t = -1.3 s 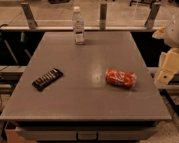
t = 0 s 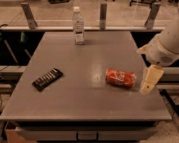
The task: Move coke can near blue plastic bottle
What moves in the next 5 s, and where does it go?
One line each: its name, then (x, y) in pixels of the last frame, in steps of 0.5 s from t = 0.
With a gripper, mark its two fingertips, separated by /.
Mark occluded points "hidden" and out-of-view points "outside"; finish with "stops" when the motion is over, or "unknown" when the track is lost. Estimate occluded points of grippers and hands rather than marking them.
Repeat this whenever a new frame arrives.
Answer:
red coke can: (121, 78) (121, 78) (121, 77) (120, 74) (120, 69) (121, 64) (121, 58) (113, 50) (106, 46) (100, 44) (95, 42)
robot gripper with yellow fingers: (143, 93)/(137, 52) (136, 94)/(131, 58) (129, 94)/(126, 64) (125, 86)/(123, 67) (125, 80)/(123, 64) (125, 74)/(124, 59) (126, 69)/(125, 54) (118, 60)/(118, 46) (111, 55)/(111, 42) (105, 52)/(105, 40) (99, 49)/(98, 38)

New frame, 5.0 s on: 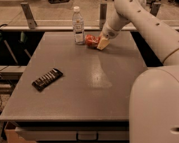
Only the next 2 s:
robot gripper with yellow fingers: (99, 49)/(98, 38) (97, 50)/(97, 39) (98, 55)/(98, 35) (105, 54)/(107, 26) (117, 51)/(121, 21)

